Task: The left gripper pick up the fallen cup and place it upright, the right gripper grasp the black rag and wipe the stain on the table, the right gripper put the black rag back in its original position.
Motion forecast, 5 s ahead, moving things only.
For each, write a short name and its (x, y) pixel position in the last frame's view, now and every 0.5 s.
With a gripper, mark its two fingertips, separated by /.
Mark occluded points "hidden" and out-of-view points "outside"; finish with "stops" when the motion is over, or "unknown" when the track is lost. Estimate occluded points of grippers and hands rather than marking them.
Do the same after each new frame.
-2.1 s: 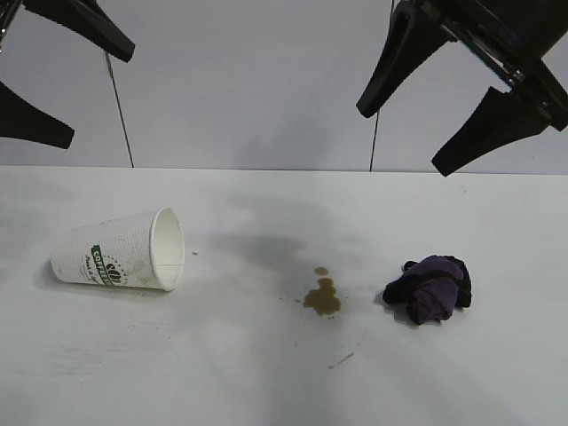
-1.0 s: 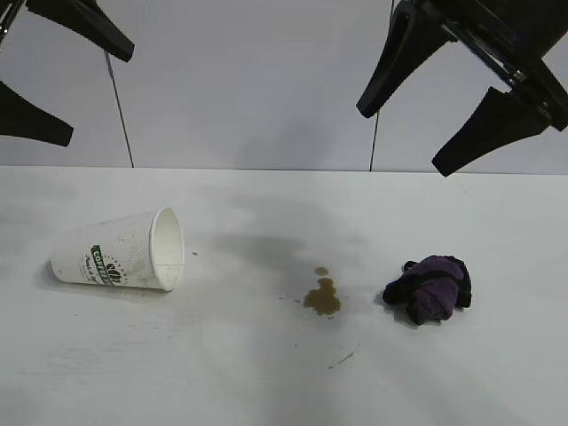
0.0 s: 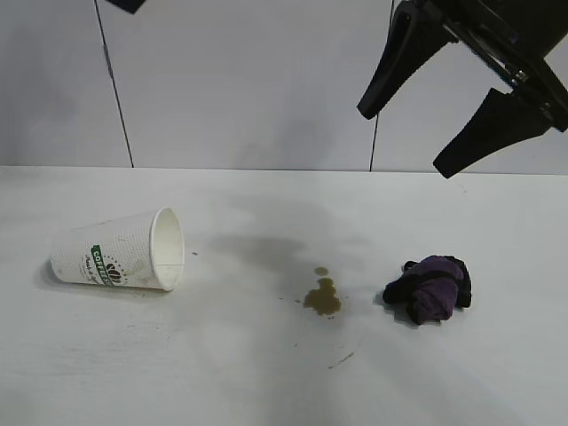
white paper coffee cup: (121, 251) (121, 251) (121, 251) (121, 251) (124, 244) (134, 211) (85, 108) (66, 137) (99, 183) (117, 226) (110, 227)
left gripper: (136, 8)/(177, 0) (135, 164)/(154, 90) (123, 237)/(151, 171) (130, 281)/(155, 216) (146, 270)/(163, 210) (165, 217)/(164, 162) (103, 68)/(93, 53) (77, 104)/(64, 81) (111, 164)/(95, 129) (131, 221)/(110, 174) (134, 221)/(106, 174)

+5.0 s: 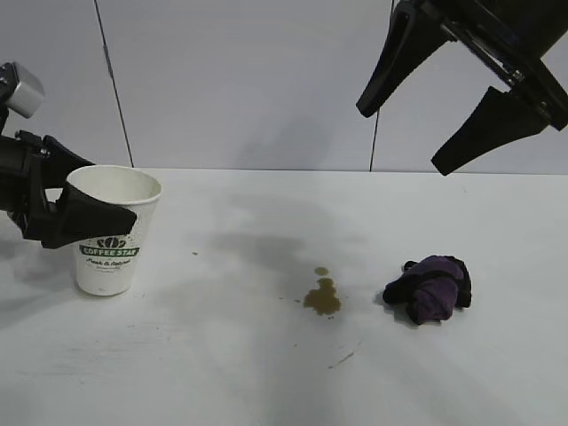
white paper coffee cup: (110, 227) (91, 235) (88, 235) (83, 237) stops
left gripper: (134, 221)/(106, 174) (128, 241)/(88, 179) (123, 227)/(98, 175) (103, 255)/(59, 193) (71, 281)/(40, 238) outside outside outside outside outside outside
right gripper: (361, 111)/(438, 168) (361, 111)/(438, 168) (361, 111)/(438, 168) (361, 111)/(438, 168) (361, 111)/(438, 168) (361, 111)/(438, 168) (361, 111)/(438, 168) (361, 112)/(438, 168) (364, 114)/(438, 169) (376, 135)/(451, 177) (401, 174)/(474, 194)

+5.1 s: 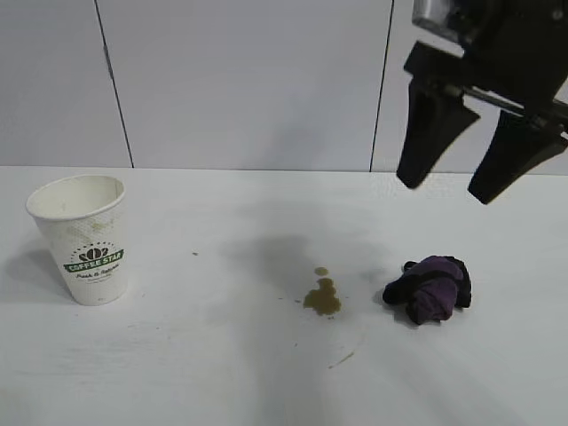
black and purple rag: (430, 288) (430, 288) (431, 289) (428, 294) (366, 289) (293, 300) (333, 302) (314, 296) (262, 288) (345, 276) (335, 304)
right gripper: (406, 183)/(479, 198) (408, 251)/(476, 247) (407, 278)/(465, 273) (415, 285)/(443, 283) (362, 276)/(371, 277) (286, 288)/(295, 290) (325, 293)/(333, 292) (308, 285)/(317, 285) (259, 276)/(268, 277) (341, 267)/(350, 268) (331, 291)/(340, 292)

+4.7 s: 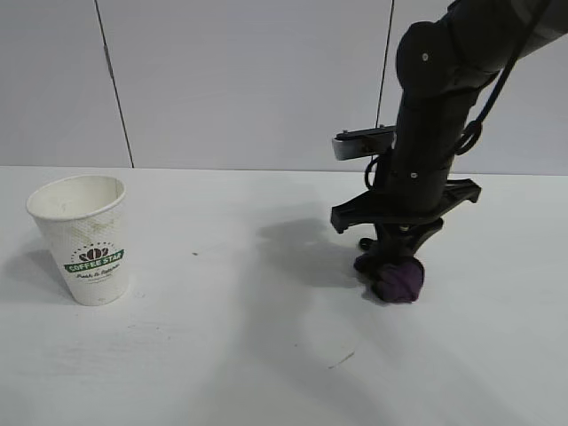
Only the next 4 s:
black and purple rag: (392, 272) (304, 323) (333, 280) (345, 277) (345, 281) stops
right gripper: (388, 264)/(397, 264) (299, 306)/(309, 307) (330, 265)/(339, 266) (325, 256)/(368, 245) (465, 188)/(508, 179) outside outside outside outside

